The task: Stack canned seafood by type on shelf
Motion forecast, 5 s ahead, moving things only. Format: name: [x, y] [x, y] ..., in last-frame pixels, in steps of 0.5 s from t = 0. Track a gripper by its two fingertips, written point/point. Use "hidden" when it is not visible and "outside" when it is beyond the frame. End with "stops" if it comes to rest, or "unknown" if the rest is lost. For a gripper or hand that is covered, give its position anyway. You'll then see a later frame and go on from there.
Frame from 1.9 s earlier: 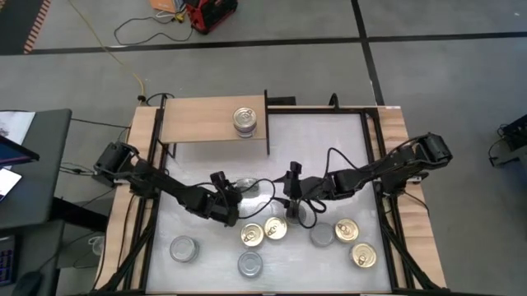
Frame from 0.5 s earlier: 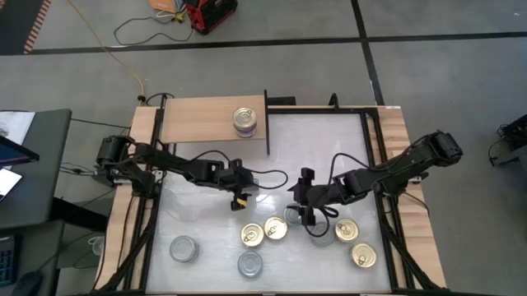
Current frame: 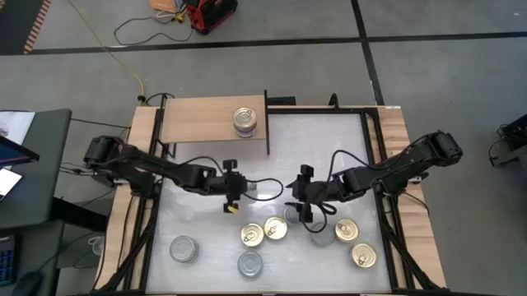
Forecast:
silver can: [246, 188] [214, 150] [197, 128] [194, 125] stops
robot's left gripper: [246, 181]/[246, 188] [210, 142]/[213, 149] [195, 123]/[199, 130] [191, 118]/[194, 127] [193, 122]/[197, 137] [200, 160]/[200, 175] [191, 222]/[188, 239] [190, 228]/[187, 241] [205, 197]/[205, 206] [203, 223]/[201, 233] [201, 218]/[200, 224]
robot's right gripper: [286, 203]/[286, 188] [283, 201]/[284, 185] [279, 201]/[280, 185] [278, 203]/[279, 186] [278, 203]/[279, 186] [279, 203]/[280, 186] [279, 199]/[280, 182] [275, 201]/[277, 184] [277, 211]/[278, 193] stops

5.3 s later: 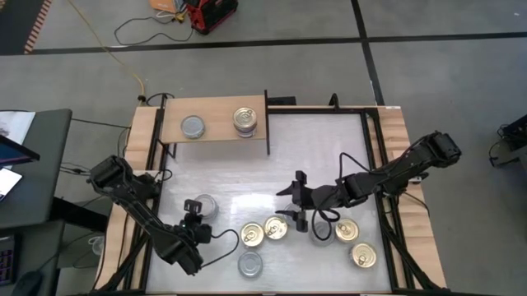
robot's left gripper: [199, 217]/[199, 218] [200, 227]/[200, 227] [213, 220]/[213, 220] [219, 230]/[219, 234] [221, 229]/[220, 236] [220, 233]/[220, 233] [220, 241]/[220, 241] [218, 241]/[218, 241] [225, 233]/[224, 238] [224, 232]/[222, 237] [223, 238]/[223, 238]

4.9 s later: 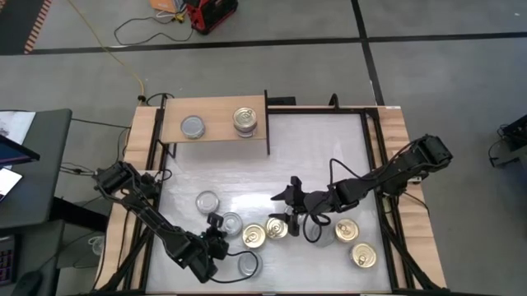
silver can: [231, 224] [227, 236] [228, 235] hidden hidden hidden hidden hidden [206, 162] [206, 136] [206, 119]
robot's left gripper: [223, 237]/[223, 237] [222, 240]/[222, 240] [220, 244]/[220, 245] [218, 244]/[214, 252] [229, 232]/[222, 239] [231, 230]/[219, 238] [231, 224]/[219, 231] [222, 218]/[216, 223] [214, 179]/[211, 186] [199, 119]/[203, 124] [211, 116]/[215, 120]
robot's right gripper: [270, 216]/[271, 200] [269, 216]/[271, 200] [269, 216]/[271, 200] [270, 216]/[271, 200] [287, 218]/[288, 202] [284, 216]/[286, 200] [283, 211]/[285, 195] [283, 210]/[285, 194] [281, 192]/[284, 176] [273, 169]/[274, 154] [265, 156]/[267, 138]

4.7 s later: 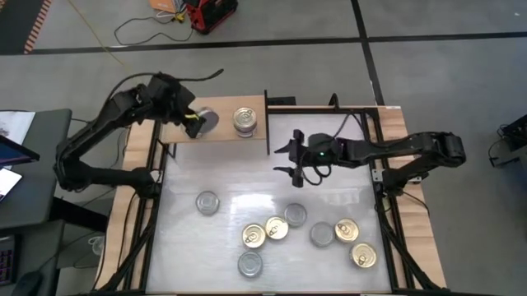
silver can: [206, 120] [206, 119] [206, 117] [207, 119] [203, 121] [193, 121] stops
robot's left gripper: [200, 117]/[205, 121] [212, 117]/[215, 121] [201, 113]/[202, 118] [200, 115]/[202, 121] [201, 118]/[203, 124] [184, 120]/[189, 121] [181, 120]/[186, 120] [187, 121]/[191, 120] [184, 122]/[191, 121] [183, 122]/[192, 122] [180, 123]/[192, 125]
robot's right gripper: [274, 169]/[274, 153] [253, 152]/[256, 134] [227, 142]/[228, 124] [226, 129]/[228, 113] [230, 122]/[231, 107] [234, 131]/[234, 116] [238, 144]/[237, 129] [249, 145]/[248, 130] [250, 146]/[248, 131] stops

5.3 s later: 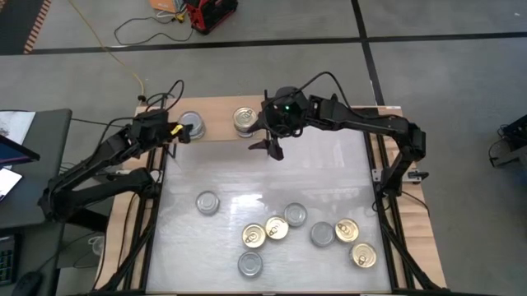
silver can: [207, 203] [207, 203] [207, 203] [207, 203] [208, 203] [208, 203] [208, 202] [207, 202] [211, 207] [217, 215] [224, 224]
robot's left gripper: [180, 123]/[192, 126] [177, 112]/[190, 117] [193, 130]/[199, 144] [205, 176]/[202, 192] [213, 189]/[210, 204] [210, 207]/[206, 220] [203, 205]/[201, 212] [201, 212]/[201, 212] [200, 219]/[200, 219] [204, 223]/[204, 223] [213, 231]/[211, 236]
robot's right gripper: [249, 149]/[247, 134] [248, 151]/[246, 135] [254, 157]/[253, 141] [266, 160]/[265, 144] [261, 156]/[263, 141] [263, 168]/[266, 153] [261, 170]/[264, 155] [260, 170]/[264, 156] [260, 176]/[263, 161] stops

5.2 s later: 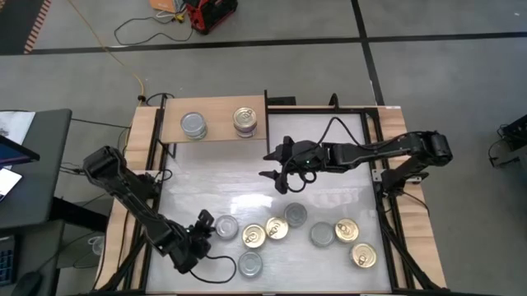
silver can: [226, 227] [226, 227] [226, 226] [222, 229] [215, 235] [217, 237] [217, 236] hidden hidden hidden [222, 189]
robot's left gripper: [214, 231]/[211, 235] [216, 231]/[214, 233] [214, 235]/[214, 235] [213, 236]/[213, 236] [211, 237]/[211, 237] [207, 253]/[207, 253] [220, 243]/[212, 253] [223, 235]/[212, 246] [221, 235]/[210, 244] [215, 226]/[209, 232] [214, 166]/[216, 174]
robot's right gripper: [260, 175]/[263, 160] [260, 175]/[263, 160] [260, 175]/[263, 160] [255, 192]/[258, 178] [244, 209]/[247, 195] [246, 215]/[248, 200] [265, 217]/[267, 202] [271, 210]/[274, 195] [268, 210]/[271, 195] [271, 206]/[274, 191] [273, 183]/[276, 167]

